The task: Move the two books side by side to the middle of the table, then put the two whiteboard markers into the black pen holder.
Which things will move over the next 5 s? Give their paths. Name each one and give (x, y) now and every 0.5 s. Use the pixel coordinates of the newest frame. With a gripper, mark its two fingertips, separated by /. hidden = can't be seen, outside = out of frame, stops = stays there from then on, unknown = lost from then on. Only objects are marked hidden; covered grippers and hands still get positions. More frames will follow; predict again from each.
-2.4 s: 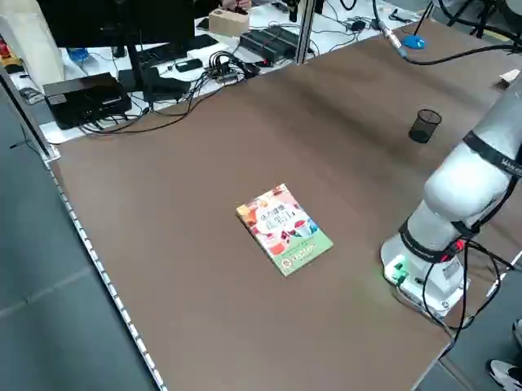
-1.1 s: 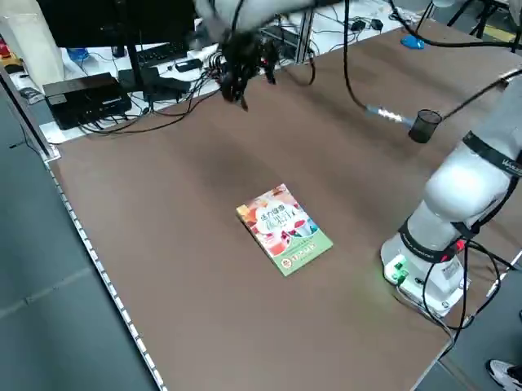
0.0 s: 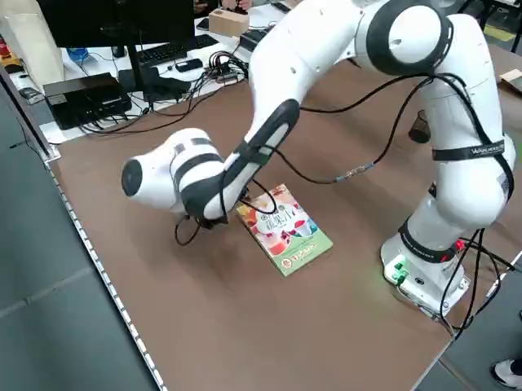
colorful book with green cover: (284, 230) (284, 230) (284, 229) (285, 228) (288, 199) (293, 151) (311, 122) (332, 99) (353, 76) (360, 83) (364, 97)
left gripper: (233, 215)/(243, 195) (243, 221)/(249, 202) (248, 221)/(253, 206) (250, 217)/(253, 209) (255, 186)/(257, 180) (261, 137)/(264, 130) (282, 110)/(285, 104) (307, 89)/(309, 83) (331, 69)/(334, 63) (339, 75)/(342, 69) (343, 89)/(346, 82)
right gripper: outside (503, 61)/(520, 52) (504, 63)/(520, 54) (505, 66)/(520, 57) (508, 68)/(520, 61) (511, 70)/(520, 64) outside outside outside outside outside

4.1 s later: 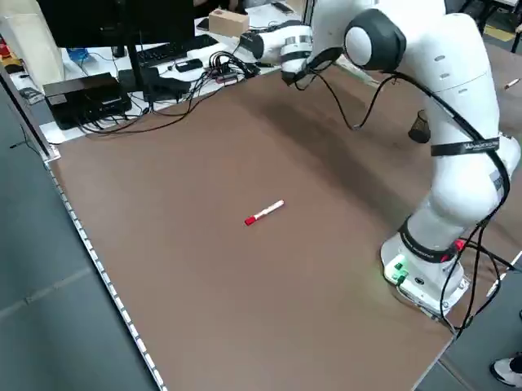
colorful book with green cover: (357, 71) (361, 85) (365, 100) (365, 106) (364, 107) stops
dark book with cream band: hidden hidden hidden hidden (405, 68) (400, 73) (391, 82) (383, 90) stops
white marker with red cap: (264, 213) (264, 213) (264, 213) (264, 213) (264, 213) (264, 213) (264, 213) (264, 213) (264, 213) (264, 213) (271, 174)
left gripper: (336, 64)/(338, 59) (340, 78)/(343, 72) (344, 92)/(347, 85) (329, 91)/(339, 85) (300, 80)/(325, 76) (281, 99)/(310, 100) (268, 139)/(296, 145) (255, 178)/(281, 190) (253, 198)/(270, 209) (254, 214)/(260, 221) (262, 175)/(269, 181)
right gripper: outside outside outside outside (405, 59)/(409, 55) (401, 64)/(406, 59) (396, 72)/(401, 67) (390, 81)/(396, 75) outside outside outside

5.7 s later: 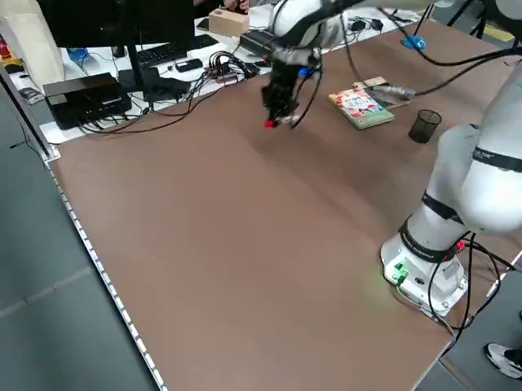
white marker with red cap: (281, 121) (337, 95) (393, 70) (415, 80) (430, 84) (434, 91) (429, 106) (424, 122) stops
left gripper: (275, 121)/(281, 125) (330, 96)/(335, 100) (385, 72)/(390, 75) (407, 82)/(412, 85) (423, 86)/(427, 90) (428, 88)/(434, 93) (426, 93)/(435, 100) (425, 98)/(435, 107) (385, 72)/(402, 81) (335, 38)/(361, 46) (292, 17)/(319, 20)

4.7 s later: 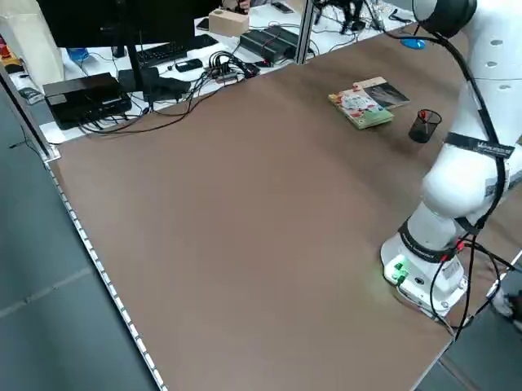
white marker with red cap: hidden hidden (451, 4) hidden hidden hidden (443, 5) (442, 16) (442, 35) (440, 63) (438, 89)
left gripper: (316, 24)/(344, 33) (276, 12)/(303, 12) (265, 16)/(293, 11) (263, 19)/(291, 12) (261, 19)/(289, 12) (258, 19)/(287, 12) (257, 19)/(285, 13) (256, 21)/(284, 14) (255, 24)/(283, 17) stops
right gripper: outside outside (451, 2)/(457, 5) outside outside outside (445, 1)/(450, 4) (446, 11)/(451, 14) (447, 27)/(453, 31) (446, 55)/(452, 62) (443, 81)/(452, 92)

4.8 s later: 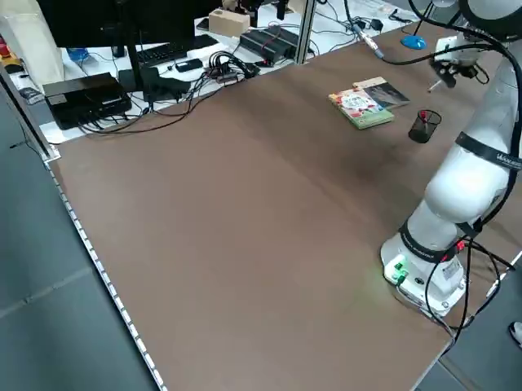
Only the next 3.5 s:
white marker with red cap: (439, 83) (436, 97) (434, 110) (432, 121) stops
right gripper: (444, 77)/(451, 86) (441, 88)/(453, 100) (438, 99)/(454, 114) (435, 102)/(453, 121) (429, 75)/(445, 98) outside outside outside

